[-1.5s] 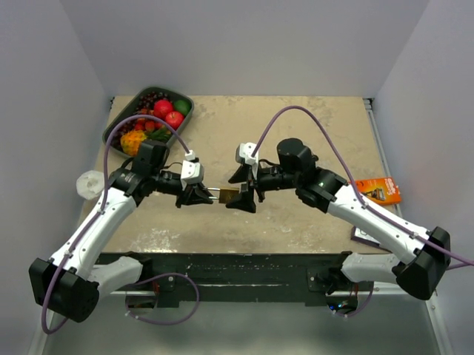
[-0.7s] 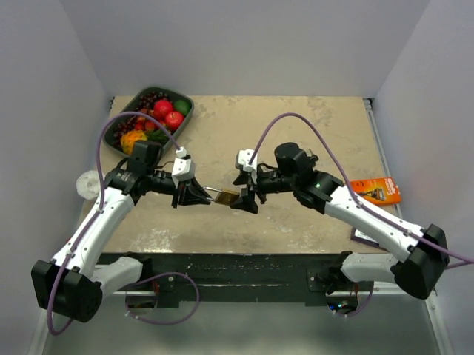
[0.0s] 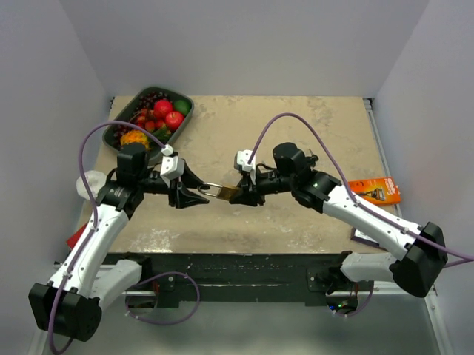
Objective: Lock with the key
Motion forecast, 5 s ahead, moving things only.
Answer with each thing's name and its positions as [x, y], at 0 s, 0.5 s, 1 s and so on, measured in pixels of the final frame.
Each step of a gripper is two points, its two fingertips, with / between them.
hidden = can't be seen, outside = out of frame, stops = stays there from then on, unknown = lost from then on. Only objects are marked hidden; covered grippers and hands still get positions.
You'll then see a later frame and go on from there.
robot's left gripper: [210, 187]/[209, 199] [211, 186]/[211, 193] [213, 190]/[213, 192] [209, 189]/[209, 191] [208, 188]/[208, 190] [209, 189]/[209, 191] [210, 188]/[210, 190] [211, 188]/[211, 190] [212, 171]/[212, 185] [202, 185]/[201, 204] [205, 192]/[204, 207]
robot's right gripper: [230, 200]/[230, 196] [230, 201]/[230, 197] [229, 205]/[229, 196] [238, 210]/[241, 184] [234, 210]/[236, 186] [222, 214]/[223, 191] [217, 209]/[218, 194] [214, 208]/[215, 200] [217, 208]/[218, 203] [225, 209]/[226, 204] [227, 210]/[227, 205]

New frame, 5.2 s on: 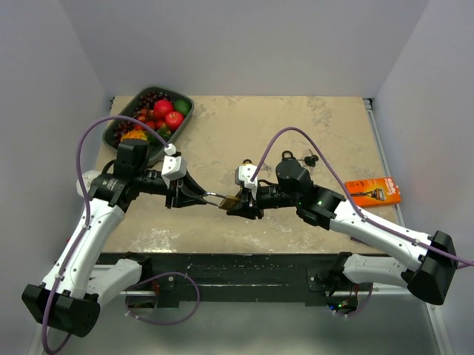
brass padlock: [221, 201] [224, 203] [230, 211] [231, 222] [225, 205] [223, 190] [220, 187] [220, 192] [221, 197] stops
robot's left gripper: [208, 194]/[207, 201] [211, 200]/[211, 202] [219, 210]/[219, 212] [229, 222]/[228, 224] [218, 200]/[218, 202] [214, 180]/[213, 182] [212, 181]/[211, 183] [211, 155]/[212, 183] [222, 186]/[218, 207] [223, 190]/[222, 199] [222, 194]/[221, 196]
robot's right gripper: [227, 211]/[227, 206] [229, 214]/[229, 208] [232, 223]/[233, 218] [234, 237]/[234, 232] [228, 218]/[229, 211] [227, 204]/[233, 175] [218, 202]/[221, 182] [225, 203]/[225, 198] [228, 207]/[228, 202] [229, 208]/[229, 204] [228, 216]/[229, 197]

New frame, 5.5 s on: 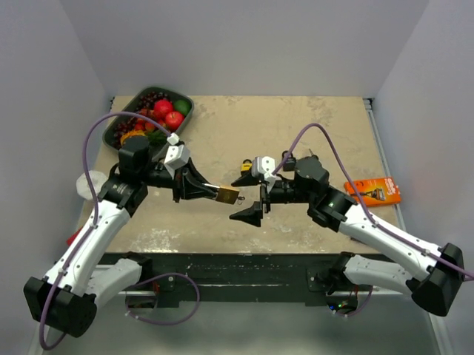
brass padlock: [221, 194] [224, 190] [228, 192] [227, 194] [228, 195] [229, 195] [231, 194] [231, 193] [233, 191] [231, 191] [224, 193]
robot's left gripper: [217, 190]/[217, 192] [220, 187]/[220, 189] [225, 189]/[224, 191] [224, 183]/[223, 195] [212, 194]/[212, 201] [218, 198]/[218, 199] [226, 200]/[226, 202] [227, 201]/[227, 202] [223, 181]/[223, 189] [228, 186]/[227, 189] [220, 186]/[220, 187]
robot's right gripper: [230, 216]/[231, 185] [223, 209]/[222, 193] [222, 205]/[221, 197] [223, 204]/[223, 199] [226, 206]/[226, 201] [226, 206]/[226, 201] [227, 207]/[227, 202] [228, 209]/[228, 204] [228, 201]/[229, 197] [227, 202]/[228, 198] [226, 210]/[228, 191]

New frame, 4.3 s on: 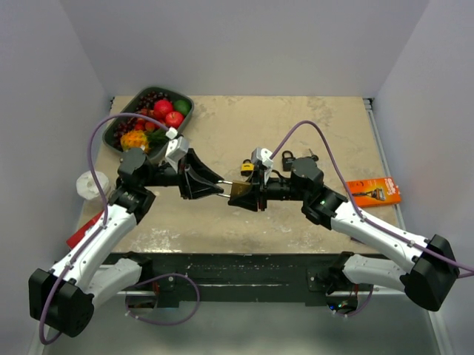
brass padlock: [234, 189] [227, 192] [221, 195] [216, 197] [215, 196] [209, 189] [199, 174] [196, 171] [196, 173] [197, 176] [196, 180]
small silver key: hidden hidden hidden [236, 202] [236, 202] [236, 195] [238, 182] [226, 172] [221, 171] [224, 169] [224, 169]
robot's left gripper: [224, 180]/[224, 188] [227, 187]/[227, 188] [212, 187]/[212, 188] [211, 192]/[211, 193] [211, 191]/[211, 192] [204, 182]/[204, 183] [193, 167]/[193, 168] [192, 167]/[192, 167] [192, 169]/[192, 169] [192, 171]/[192, 172] [192, 177]/[192, 178]
robot's right gripper: [228, 201]/[229, 196] [227, 204]/[227, 200] [235, 205]/[237, 189] [234, 200]/[235, 193] [235, 201]/[235, 200] [242, 196]/[242, 196] [242, 186]/[242, 186] [226, 172]/[226, 172] [222, 172]/[222, 172] [227, 168]/[227, 168] [215, 167]/[229, 161]

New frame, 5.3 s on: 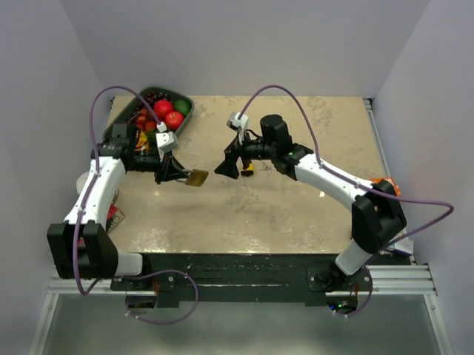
brass padlock: [193, 177] [196, 190] [196, 193] [211, 182] [217, 160] [206, 169] [204, 172] [204, 174] [204, 174] [201, 173] [198, 170]
robot's left gripper: [188, 174]/[188, 175] [193, 191]/[193, 192] [194, 189]/[194, 190] [175, 154]/[189, 173] [187, 167]/[204, 165] [196, 168]/[211, 160] [197, 170]/[209, 161] [197, 175]/[210, 164] [201, 178]/[211, 167] [193, 178]/[208, 169] [189, 169]/[206, 168]
robot's right gripper: [215, 171]/[224, 153] [207, 207]/[206, 185] [202, 197]/[203, 195] [219, 185]/[220, 183] [218, 166]/[221, 165] [208, 172]/[211, 171] [205, 176]/[208, 175] [205, 178]/[208, 177] [206, 176]/[208, 175] [205, 171]/[222, 163] [229, 164]/[248, 155]

